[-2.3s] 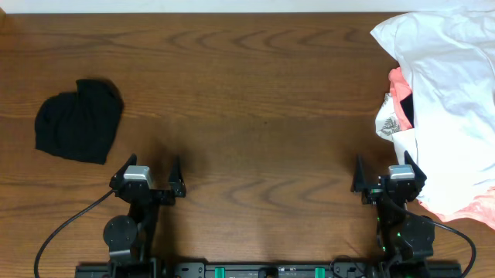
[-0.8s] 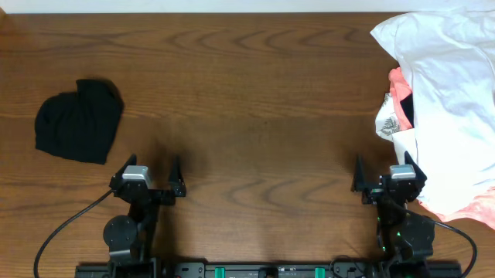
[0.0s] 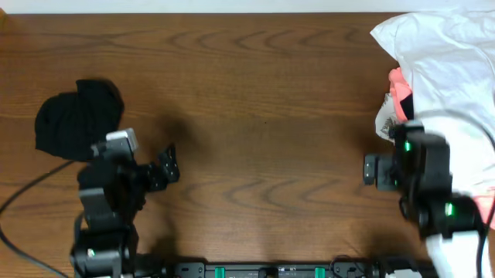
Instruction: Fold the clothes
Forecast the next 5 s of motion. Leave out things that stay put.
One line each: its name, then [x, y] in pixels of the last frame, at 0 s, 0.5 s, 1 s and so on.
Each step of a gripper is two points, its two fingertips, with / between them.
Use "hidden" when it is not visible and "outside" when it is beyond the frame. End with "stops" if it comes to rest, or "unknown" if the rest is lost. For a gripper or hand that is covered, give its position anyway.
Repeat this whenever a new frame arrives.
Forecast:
white t-shirt: [452, 107] [452, 107] [452, 107] [452, 107] [452, 107] [452, 107] [452, 101] [447, 84] [436, 74] [404, 84] [351, 85]
robot's right gripper: [368, 157]/[413, 156] [387, 149]/[429, 160] [419, 171]/[450, 194] [418, 176]/[444, 196] [421, 181]/[438, 194] [420, 180]/[437, 194] [427, 188]/[427, 188] [450, 126]/[450, 126] [387, 98]/[387, 98] [294, 90]/[294, 90] [224, 87]/[224, 87]

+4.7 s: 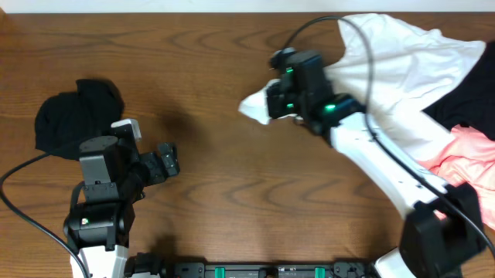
white t-shirt: [385, 88] [329, 83] [313, 93] [313, 93] [313, 93] [299, 103] [292, 108] [286, 112] [280, 116] stops
robot's left gripper: [137, 153]/[174, 145] [137, 153]/[174, 145] [137, 154]/[174, 145] [137, 154]/[174, 145] [137, 154]/[174, 145] [137, 154]/[174, 145] [138, 155]/[175, 146] [169, 168]/[202, 159] [207, 182]/[235, 165] [215, 188]/[238, 171] [221, 186]/[243, 169]
robot's right gripper: [261, 93]/[261, 93] [211, 81]/[215, 79] [257, 99]/[289, 89] [278, 148]/[307, 127] [288, 146]/[302, 136] [266, 155]/[266, 155] [259, 146]/[264, 140] [261, 146]/[267, 139] [267, 146]/[273, 141] [282, 141]/[288, 137] [289, 140]/[294, 137]

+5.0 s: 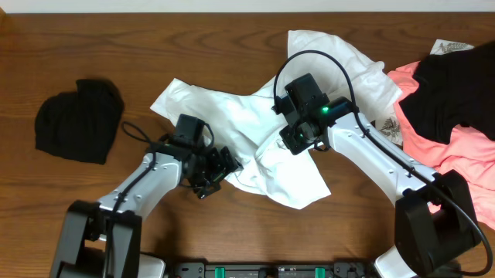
white t-shirt: [280, 116] [280, 116] [276, 118] [266, 123] [257, 128] [247, 130] [247, 130] [247, 130] [260, 117] [274, 112] [275, 113]
robot's left gripper: [221, 186]/[243, 169] [231, 181]/[247, 169] [236, 175]/[238, 173] [226, 177]/[226, 176] [179, 169]/[180, 168] [160, 168]/[160, 167] [159, 168]/[160, 167] [159, 168]/[160, 167] [150, 138]/[151, 137] [131, 121]/[132, 121] [128, 90]/[129, 89]
robot's right gripper: [289, 140]/[294, 137] [292, 141]/[294, 140] [292, 142]/[294, 140] [296, 140]/[296, 140] [349, 119]/[357, 119] [363, 122]/[380, 125] [357, 122]/[379, 126] [367, 126]/[367, 126] [389, 85]/[389, 85] [420, 76]/[420, 76] [420, 58]/[420, 58]

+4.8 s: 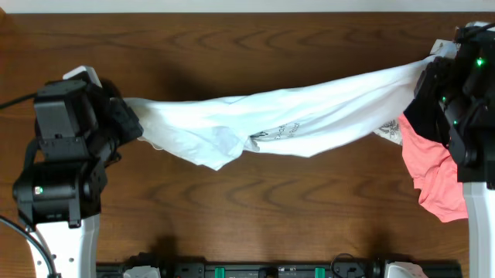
white t-shirt: [278, 118] [269, 105] [269, 106] [270, 111] [273, 128] stops
robot's left gripper: [122, 105]/[123, 104] [149, 53]/[150, 53] [134, 12]/[135, 12] [156, 115]/[161, 113] [156, 141]/[172, 136] [184, 170]/[200, 167] [189, 182]/[204, 179] [197, 178]/[198, 178] [189, 163]/[190, 163] [175, 143]/[183, 141] [182, 172]/[196, 168]
robot's right gripper: [436, 60]/[436, 60] [391, 43]/[391, 43] [417, 8]/[417, 8] [411, 111]/[411, 111] [404, 128]/[404, 128] [403, 124]/[403, 124] [403, 123]/[403, 123] [403, 124]/[403, 124] [403, 123]/[403, 123] [399, 119]/[399, 119] [398, 119]/[398, 119]

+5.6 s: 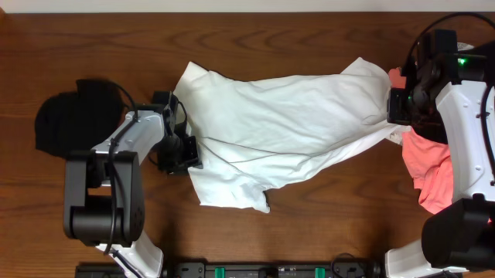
white t-shirt: [273, 128] [275, 128] [280, 123] [280, 119] [287, 138] [280, 130] [268, 98] [260, 80] [265, 110] [265, 116] [265, 122]
robot's left gripper: [190, 171]/[203, 167] [217, 174]/[218, 173] [200, 152]/[200, 152] [172, 116]/[173, 116] [150, 112]/[151, 111] [168, 55]/[168, 54] outside [158, 107]/[159, 106] [168, 154]/[169, 154] [168, 174]/[168, 174] [167, 184]/[168, 183]
robot's right gripper: [398, 120]/[398, 120] [398, 120]/[398, 120] [398, 118]/[398, 118] [426, 97]/[426, 97] [450, 87]/[450, 87] [396, 44]/[396, 44] outside [393, 104]/[393, 104] [383, 149]/[383, 149] [383, 163]/[383, 163] [385, 174]/[385, 174]

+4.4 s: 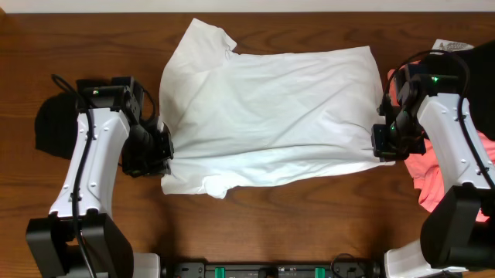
robot's left gripper: [168, 172]/[168, 172] [167, 182]/[168, 182] [167, 177]/[168, 177] [168, 137]/[168, 137] [163, 126]/[165, 125] [165, 127]/[169, 126] [168, 123]/[171, 122] [165, 121]/[173, 118] [168, 135]/[173, 133] [162, 135]/[168, 133] [167, 158]/[183, 153]
robot's right gripper: [382, 160]/[382, 160] [384, 172]/[384, 172] [383, 166]/[383, 166] [380, 131]/[380, 131] [378, 120]/[378, 120] [374, 124]/[374, 124] [374, 116]/[374, 116] [372, 118]/[376, 119] [349, 129]/[359, 128] [296, 147]/[308, 132] [285, 152]/[296, 135]

